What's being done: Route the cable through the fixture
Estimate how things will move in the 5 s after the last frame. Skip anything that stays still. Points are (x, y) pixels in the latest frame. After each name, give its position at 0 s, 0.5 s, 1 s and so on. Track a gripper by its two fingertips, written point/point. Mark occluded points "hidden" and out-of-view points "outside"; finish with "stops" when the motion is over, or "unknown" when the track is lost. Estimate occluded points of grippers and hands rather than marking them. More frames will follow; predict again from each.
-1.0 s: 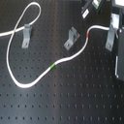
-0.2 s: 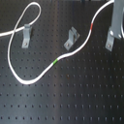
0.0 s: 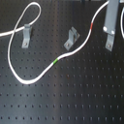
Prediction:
white cable: (56, 61) (59, 57) (60, 55) (58, 57) (56, 58) (54, 59) (51, 61) (50, 63) stops
robot gripper: (118, 5)/(119, 3) (119, 7)/(120, 5) (119, 9)/(120, 6) (114, 12)/(116, 10) (112, 15)/(113, 12) (109, 17)/(111, 15) (106, 19)/(107, 16) (104, 20)/(105, 18) (103, 21)/(104, 19) (102, 21)/(103, 19) (100, 22)/(102, 20)

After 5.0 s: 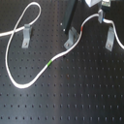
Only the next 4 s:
robot gripper: (100, 22)/(102, 20) (99, 25)/(101, 22) (100, 25)/(102, 23) (97, 27)/(99, 25) (101, 30)/(102, 28) (104, 32)/(106, 30) (102, 28)/(104, 26) (99, 29)/(101, 26) (101, 31)/(102, 29)

